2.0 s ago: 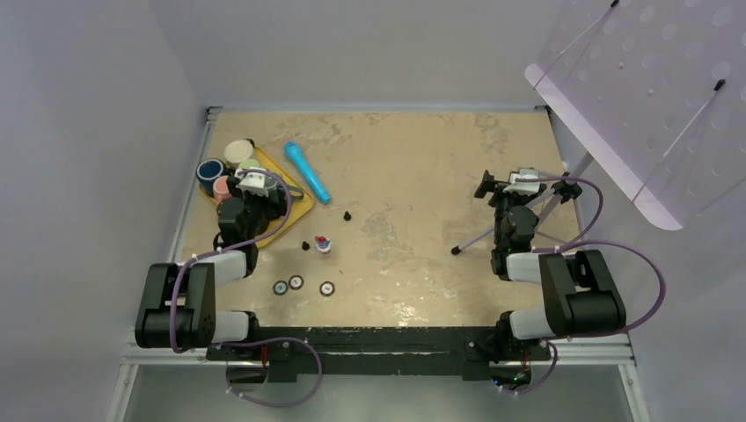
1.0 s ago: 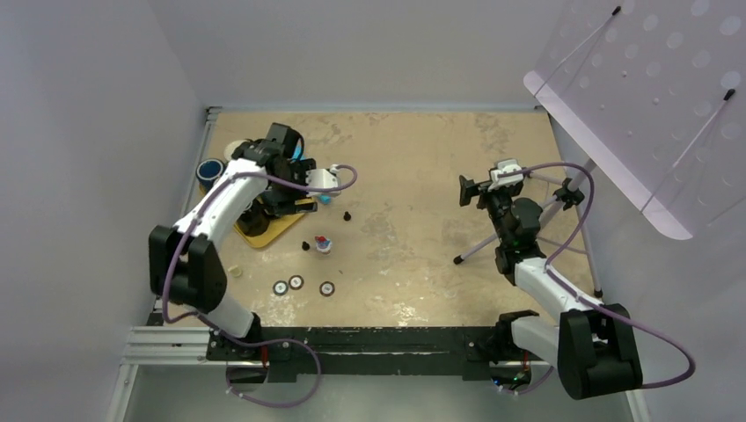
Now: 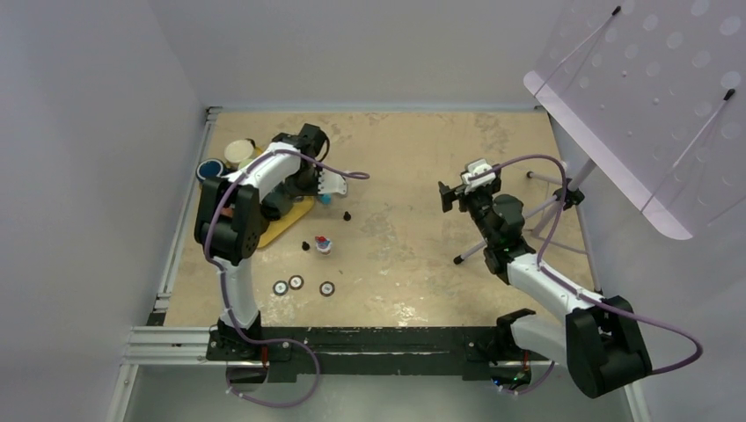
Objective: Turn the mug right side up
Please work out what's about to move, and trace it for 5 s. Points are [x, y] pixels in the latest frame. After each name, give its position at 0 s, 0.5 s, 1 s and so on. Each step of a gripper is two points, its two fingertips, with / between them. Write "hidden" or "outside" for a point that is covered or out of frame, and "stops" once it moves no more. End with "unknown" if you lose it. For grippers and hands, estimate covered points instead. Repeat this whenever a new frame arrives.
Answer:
grey mug: [277, 203] [293, 168] [310, 178] [311, 184] [313, 177] [323, 178] hidden [406, 185] stops
black mug: [252, 216] [252, 216] [252, 216] [252, 216] [252, 216] [252, 216] [252, 216] [252, 216] [255, 210] [278, 178] [309, 178]
robot's left gripper: [294, 193]/[294, 196] [308, 150]/[310, 154] [323, 158]/[325, 161] [319, 161]/[322, 164] [318, 154]/[320, 158] [314, 145]/[332, 177] [282, 175]/[291, 208] [273, 195]/[272, 222] [270, 211]/[270, 215] [288, 150]/[290, 154] [317, 150]/[320, 154]
robot's right gripper: [439, 182]/[472, 167] [387, 185]/[414, 163] [331, 195]/[340, 170] [328, 190]/[339, 167] [325, 201]/[332, 184] [327, 187]/[328, 185] [390, 194]/[392, 193] [394, 194]/[409, 185] [395, 182]/[415, 171] [376, 171]/[401, 156] [321, 189]/[329, 168]

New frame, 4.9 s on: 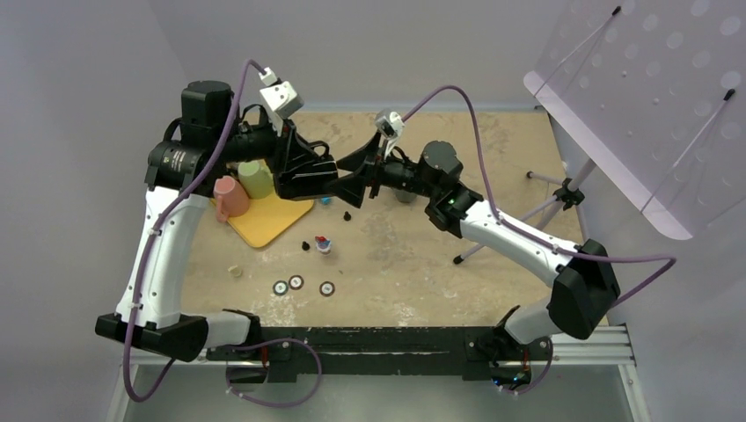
black mug: [307, 178] [327, 176] [407, 224] [410, 234] stops
light green mug: [255, 178] [255, 178] [255, 178] [255, 178] hidden hidden [278, 169] [311, 178] [344, 206] [385, 250] [414, 279]
robot's left gripper: [315, 150]/[318, 154] [295, 132]/[319, 162] [253, 144]/[277, 172] [257, 156]/[274, 184] [271, 160]/[275, 187] [275, 177]/[275, 180] [289, 130]/[291, 133] [323, 150]/[326, 153] [290, 139]/[313, 170] [240, 163]/[265, 191] [220, 165]/[246, 188]
robot's right gripper: [323, 187]/[334, 165] [329, 186]/[330, 185] [397, 230]/[399, 229] [398, 245]/[404, 240] [388, 236]/[410, 219] [389, 238]/[411, 221] [357, 210]/[382, 189] [310, 198]/[323, 176] [335, 201]/[337, 199] [393, 279]/[395, 278] [403, 298]/[410, 290]

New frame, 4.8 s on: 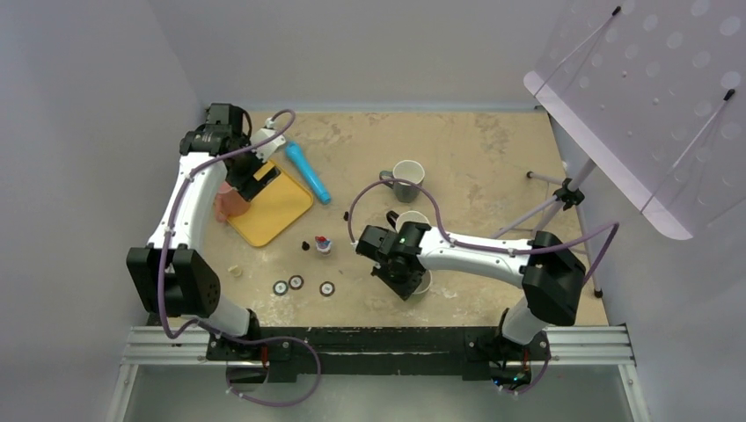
pink mug: [231, 197] [231, 197] [239, 204] [244, 210] [248, 215] [249, 216] [254, 207] [266, 164] [297, 156] [322, 161] [331, 236]
robot's left gripper: [229, 169]/[254, 195] [208, 150]/[237, 167] [233, 183]/[252, 193] [249, 180]/[266, 194] [226, 196]/[239, 210] [224, 211]/[233, 219] [234, 216]/[236, 218] [247, 192]/[250, 193] [292, 179]/[294, 180] [302, 180]/[317, 196] [244, 170]/[273, 181]
robot's right gripper: [406, 295]/[408, 294] [394, 296]/[412, 275] [393, 290]/[410, 269] [390, 290]/[408, 269] [392, 286]/[410, 264] [390, 279]/[409, 257] [389, 279]/[408, 257] [355, 251]/[379, 223] [324, 185]/[341, 163] [327, 176]/[327, 175] [344, 245]/[345, 243]

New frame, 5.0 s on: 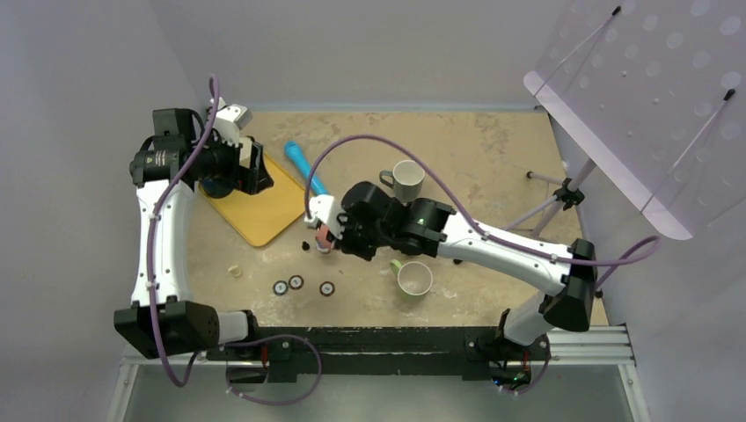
pink mug: [331, 237] [360, 279] stops
dark blue mug: [217, 180] [217, 180] [217, 180] [217, 180] [219, 182] [235, 195] [238, 198] [238, 198] [259, 179] [289, 166] [319, 168]
robot's left gripper: [243, 170]/[273, 181] [223, 164]/[257, 168] [224, 175]/[253, 169] [197, 144]/[231, 140] [201, 174]/[232, 169] [211, 175]/[242, 179] [258, 189]/[259, 220] [258, 192]/[255, 208] [264, 181]/[265, 184] [290, 132]/[293, 134] [306, 142]/[314, 155]
robot's right gripper: [345, 247]/[346, 245] [369, 299]/[369, 297] [365, 290]/[364, 265] [359, 279]/[366, 240] [365, 282]/[372, 243] [365, 281]/[372, 242] [364, 284]/[370, 245] [363, 289]/[367, 251] [356, 288]/[361, 249] [323, 203]/[342, 169] [308, 195]/[308, 194]

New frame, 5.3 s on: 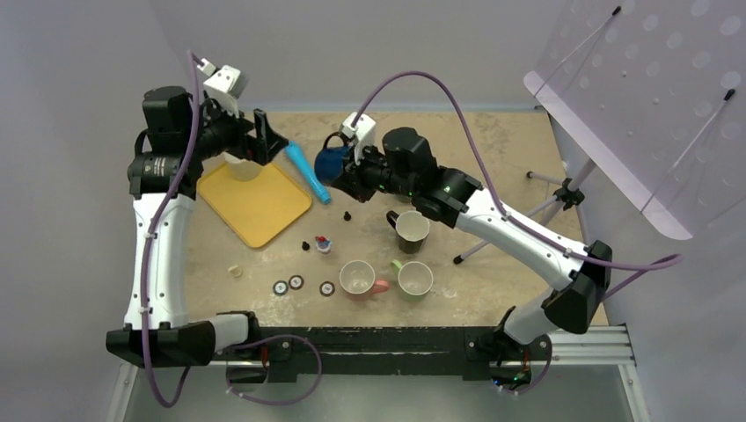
dark blue mug: [333, 164] [365, 207] [365, 212] stops
cream mug with dark handle: [242, 162] [242, 162] [242, 162] [242, 162] [246, 179] [246, 203] [245, 213] [251, 205] [269, 194] [294, 188] [314, 183]
robot's left gripper: [256, 125]/[287, 139] [217, 144]/[252, 152] [217, 138]/[249, 143] [221, 138]/[253, 140] [233, 164]/[261, 167] [240, 198]/[260, 216] [265, 184]/[275, 202] [264, 202]/[265, 204] [285, 142]/[288, 145] [306, 158]/[307, 162] [257, 151]/[290, 167]
robot's right gripper: [334, 181]/[335, 180] [361, 219]/[362, 218] [362, 227]/[363, 226] [346, 235]/[362, 213] [346, 231]/[363, 208] [349, 230]/[366, 206] [351, 234]/[369, 210] [350, 233]/[367, 209] [334, 217]/[355, 187] [299, 208]/[300, 202] [362, 184]/[365, 183]

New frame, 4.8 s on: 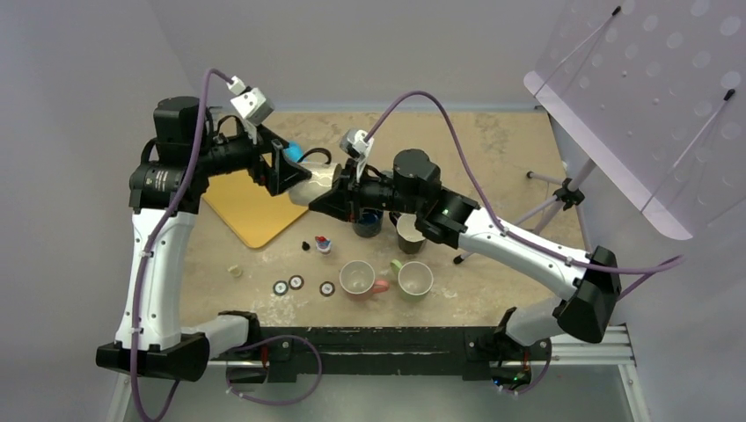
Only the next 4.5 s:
cream mug with dark handle: [314, 183] hidden hidden [359, 170] stops
robot's left gripper: [290, 145]/[311, 171] [252, 172]/[285, 183] [254, 174]/[287, 184] [251, 176]/[285, 185] [252, 176]/[285, 185] [252, 176]/[285, 185] [254, 176]/[287, 186] [257, 184]/[289, 190] [248, 180]/[283, 185] [251, 193]/[285, 198]
robot's right gripper: [312, 201]/[313, 198] [422, 189]/[424, 188] [394, 138]/[396, 137] [355, 178]/[356, 176] [356, 188]/[358, 186] [360, 187]/[361, 185] [357, 184]/[368, 168] [376, 161]/[402, 140] [430, 196]/[463, 187] [460, 198]/[495, 199]

